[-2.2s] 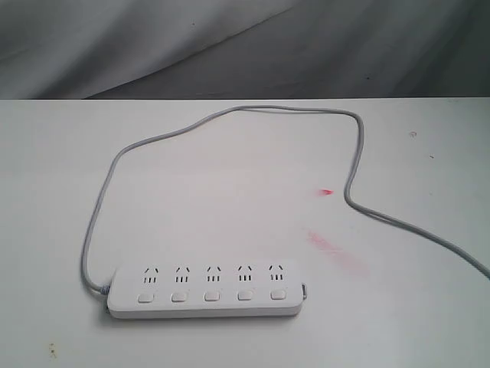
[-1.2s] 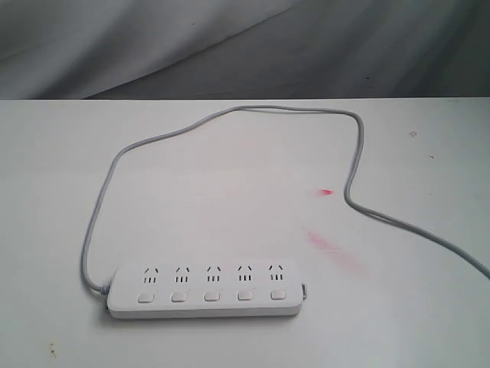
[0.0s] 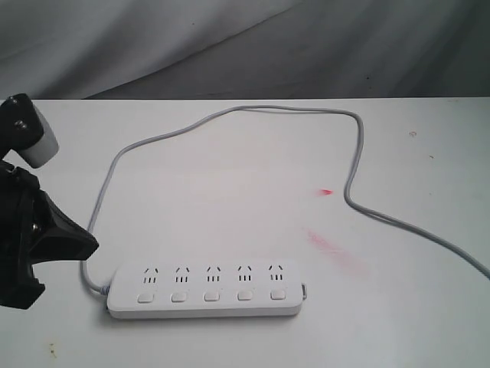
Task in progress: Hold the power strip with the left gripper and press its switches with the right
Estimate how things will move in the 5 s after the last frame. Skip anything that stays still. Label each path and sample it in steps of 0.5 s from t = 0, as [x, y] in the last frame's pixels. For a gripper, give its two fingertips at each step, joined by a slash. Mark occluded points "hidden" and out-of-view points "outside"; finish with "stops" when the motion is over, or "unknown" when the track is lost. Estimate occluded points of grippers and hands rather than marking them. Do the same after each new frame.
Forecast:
left gripper: [98, 247]/[96, 242] [93, 257]/[91, 252] [92, 290]/[93, 284] [99, 282]/[100, 267] [112, 307]/[112, 248] [122, 300]/[117, 222] [125, 309]/[123, 234] [129, 318]/[128, 248] [131, 317]/[130, 250] [129, 321]/[132, 255] [126, 325]/[132, 259]

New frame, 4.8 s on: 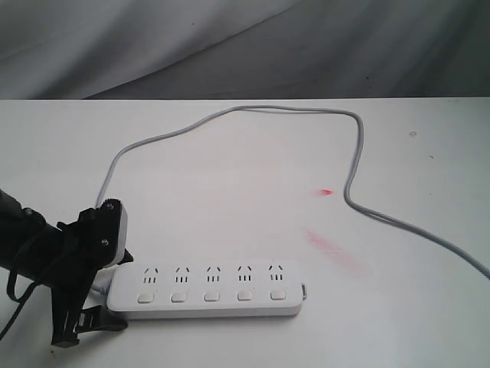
right gripper: outside outside outside outside outside outside outside outside outside [285, 211]/[283, 202] [188, 246]/[188, 240]

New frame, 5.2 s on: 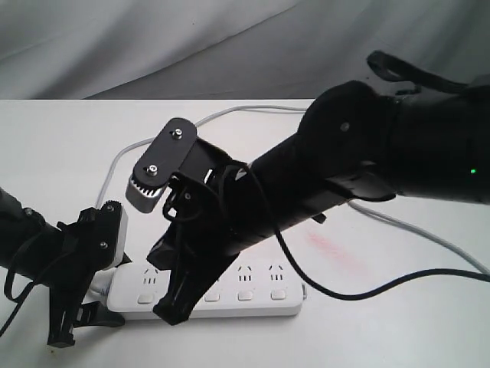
right gripper: [149, 261]/[149, 256] [144, 275]/[145, 271] [140, 290]/[141, 285] [142, 303]/[142, 298] [144, 305]/[145, 301] [142, 301]/[143, 297] [140, 297]/[141, 293] [143, 301]/[144, 296] stops

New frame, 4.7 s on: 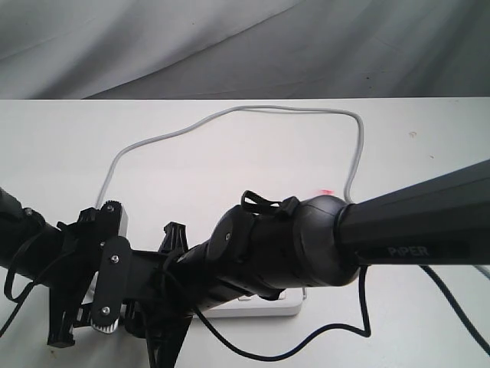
right gripper: [142, 301]/[143, 297] [145, 303]/[146, 298] [147, 303]/[148, 299] [149, 298]/[149, 294] [172, 302]/[173, 297] [170, 303]/[171, 298] [171, 302]/[171, 298] [171, 302]/[172, 297] stops

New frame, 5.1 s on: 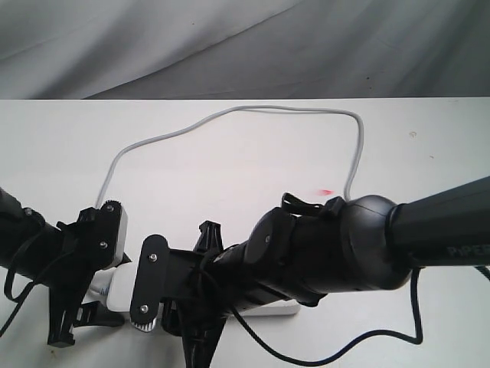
right gripper: [174, 301]/[175, 296] [170, 288]/[171, 284] [205, 301]/[205, 296] [211, 298]/[212, 294] [207, 302]/[207, 297] [207, 301]/[208, 297] [206, 302]/[207, 297] [206, 302]/[207, 297] [208, 303]/[209, 298] [209, 303]/[210, 298] [200, 283]/[201, 279]

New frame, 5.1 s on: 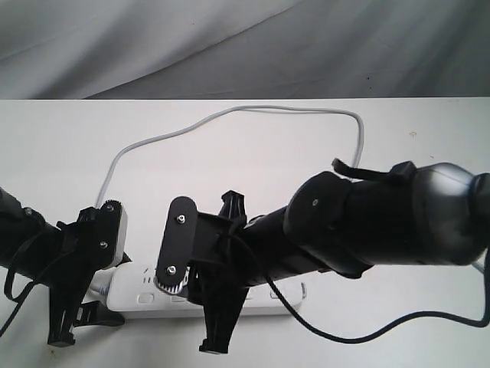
right gripper: [198, 278]/[198, 274] [213, 277]/[214, 273] [237, 295]/[238, 291] [251, 305]/[252, 300] [249, 303]/[250, 298] [247, 301]/[247, 296] stops

